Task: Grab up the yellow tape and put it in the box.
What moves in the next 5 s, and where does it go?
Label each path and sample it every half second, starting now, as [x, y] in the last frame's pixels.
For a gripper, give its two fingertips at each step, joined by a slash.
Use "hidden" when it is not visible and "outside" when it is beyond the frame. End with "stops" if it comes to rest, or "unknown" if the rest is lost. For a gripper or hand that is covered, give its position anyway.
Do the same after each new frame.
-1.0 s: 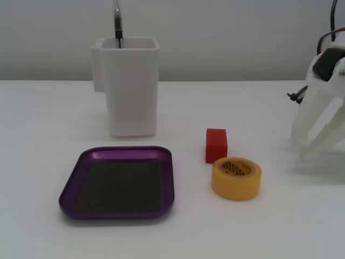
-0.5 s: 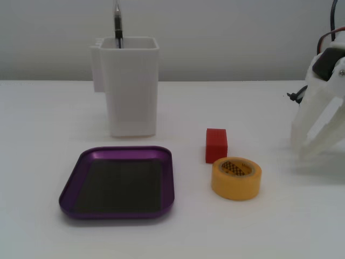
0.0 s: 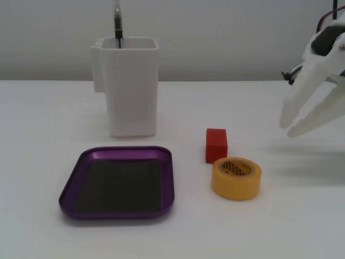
yellow tape roll: [236, 179] [236, 179] [236, 179] [236, 179] [237, 179] [237, 168] [230, 110] [223, 52] [178, 110] [134, 168] [136, 200]
purple square tray: [120, 182] [120, 182] [120, 182] [120, 182] [120, 182] [120, 182] [120, 182] [120, 182] [120, 182] [120, 182] [120, 190]
white robot gripper: [283, 127]/[290, 135] [269, 79]/[286, 95] [259, 123]/[286, 124] [244, 146]/[273, 143] [249, 168]/[277, 165] [247, 163]/[274, 161] [238, 106]/[262, 111] [229, 49]/[250, 60] [185, 107]/[205, 116] [142, 165]/[161, 171] [136, 174]/[161, 176]

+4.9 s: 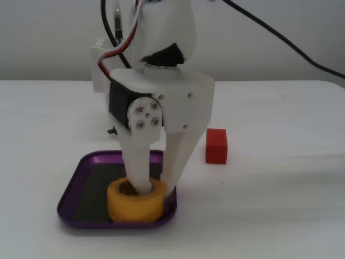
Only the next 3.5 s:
white robot gripper: [145, 195]/[166, 196] [99, 90]/[142, 93] outside outside [279, 101]/[306, 124] [288, 120]/[308, 138] [296, 140]/[310, 151] [302, 155]/[312, 162]

